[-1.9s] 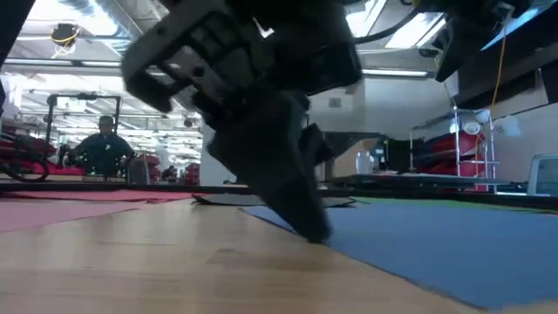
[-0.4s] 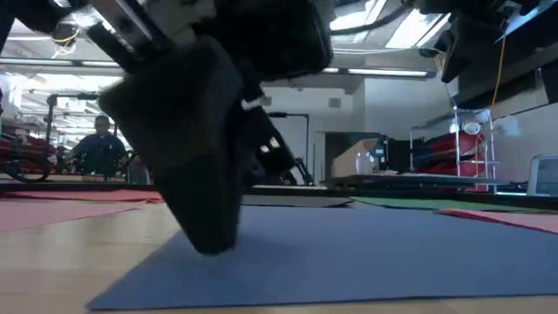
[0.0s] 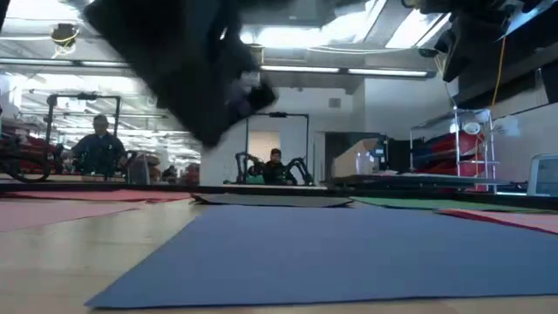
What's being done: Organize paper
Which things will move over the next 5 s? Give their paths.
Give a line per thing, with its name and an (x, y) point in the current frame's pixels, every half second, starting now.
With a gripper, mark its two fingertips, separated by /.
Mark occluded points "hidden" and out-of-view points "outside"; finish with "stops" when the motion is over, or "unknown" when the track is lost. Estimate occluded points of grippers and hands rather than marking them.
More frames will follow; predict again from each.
blue paper sheet: (349, 251) (349, 251) (335, 254) (295, 258) (279, 260) (277, 260) (274, 260) stops
left gripper: (208, 147)/(214, 144) (301, 219)/(308, 214) (231, 254)/(242, 247) (140, 221)/(152, 214) (221, 172)/(229, 167) (307, 163)/(312, 159) (320, 187)/(325, 184) (333, 211)/(337, 208) (370, 176)/(375, 173) (413, 126)/(418, 122) (432, 160)/(424, 169)

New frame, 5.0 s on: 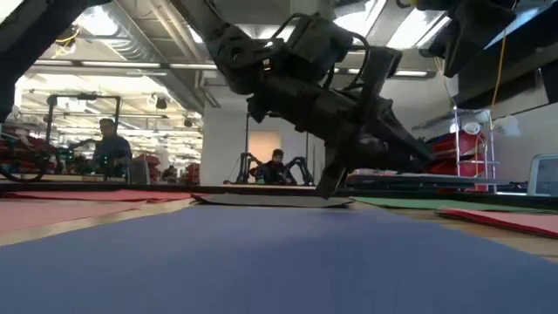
pink paper sheet: (523, 219) (523, 219) (523, 219) (523, 219) (493, 222) (419, 229) (344, 236) (278, 252) (253, 260) stops
left gripper: (432, 160)/(424, 169) (443, 154)/(427, 167) (459, 199)/(439, 210) (463, 209)/(450, 216) (414, 197)/(411, 199) (312, 155)/(312, 155) (210, 112)/(213, 111) (130, 103)/(135, 101) (88, 117)/(96, 115) (85, 137)/(94, 134) (79, 177)/(87, 175)
right gripper: (446, 77)/(449, 75) (446, 77)/(449, 75) (449, 77)/(452, 76) (454, 79)/(458, 77) (457, 81)/(460, 79) stops

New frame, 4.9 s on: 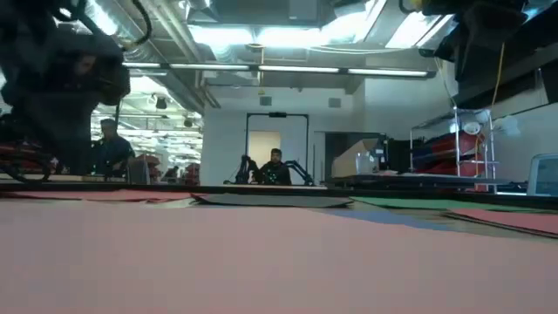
pink paper sheet: (253, 260) (253, 260) (253, 260) (253, 260) (253, 260) (201, 255) (150, 250) (77, 222) (35, 206) stops
left gripper: (77, 174)/(85, 173) (87, 185)/(94, 183) (81, 199)/(92, 201) (74, 202)/(88, 198) (70, 203)/(91, 201) (51, 185)/(65, 183) (32, 166)/(39, 165) (12, 154)/(15, 154) (0, 164)/(0, 164) (0, 173)/(0, 173) (0, 178)/(0, 178)

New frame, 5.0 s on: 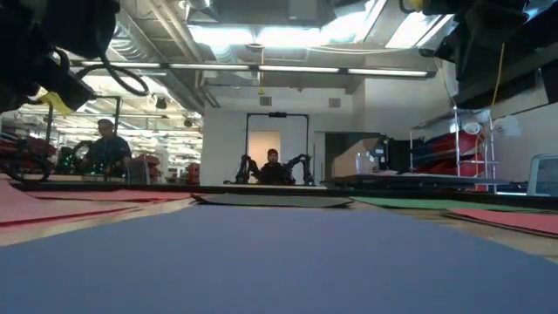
pink paper sheet: (37, 208) (40, 207) (43, 206) (45, 205) (42, 203) (48, 205) (50, 208) (47, 208) (37, 202) (31, 199) (31, 196)
left gripper: (0, 178)/(0, 178) (0, 171)/(0, 171) (3, 165)/(6, 165) (7, 160)/(14, 160) (2, 159)/(10, 159) (19, 160)/(25, 160) (11, 171)/(17, 171) (5, 173)/(10, 173) (2, 160)/(4, 160) (0, 154)/(0, 154) (0, 148)/(2, 147)

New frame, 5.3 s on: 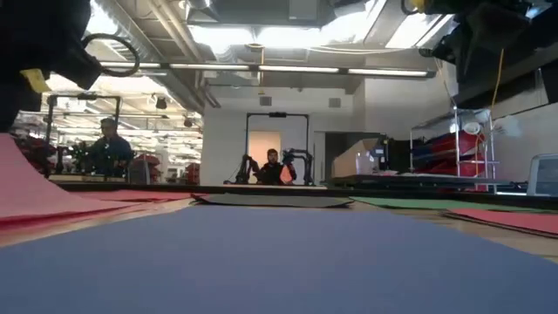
blue paper sheet: (270, 260) (270, 260) (270, 260) (270, 260) (270, 260) (270, 260) (270, 260) (270, 260) (270, 260) (263, 261) (253, 262)
pink paper sheet: (31, 193) (31, 193) (34, 201) (38, 208) stops
left gripper: (0, 133)/(5, 133) (0, 134)/(4, 133) (0, 143)/(1, 140) (0, 148)/(0, 144) (0, 147)/(0, 142) (0, 163)/(0, 159) (9, 199)/(11, 195) (31, 216)/(38, 212) (53, 233)/(64, 230) (54, 237)/(66, 234) (49, 238)/(61, 235)
right gripper: (459, 85)/(463, 83) (459, 85)/(463, 83) (459, 85)/(463, 83) (459, 85)/(463, 83) (459, 85)/(463, 83) (457, 84)/(461, 82) (452, 81)/(456, 79) (447, 78)/(451, 76) (442, 76)/(446, 74) stops

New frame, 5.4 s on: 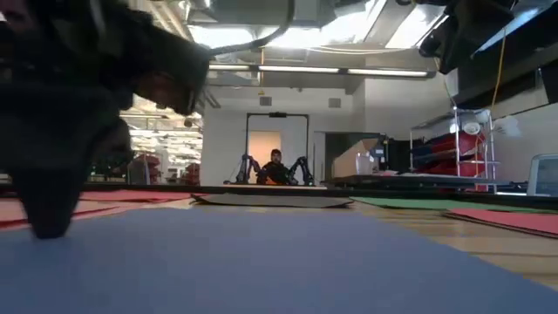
blue paper sheet: (246, 263) (257, 253) (266, 246) stops
left gripper: (45, 238)/(58, 235) (107, 207)/(115, 206) (150, 185)/(155, 185) (119, 199)/(123, 199) (110, 204)/(115, 204) (110, 205)/(115, 204) (114, 206)/(119, 206) (120, 206)/(125, 206) (124, 203)/(129, 203) (135, 200)/(141, 200) (167, 194)/(172, 194)

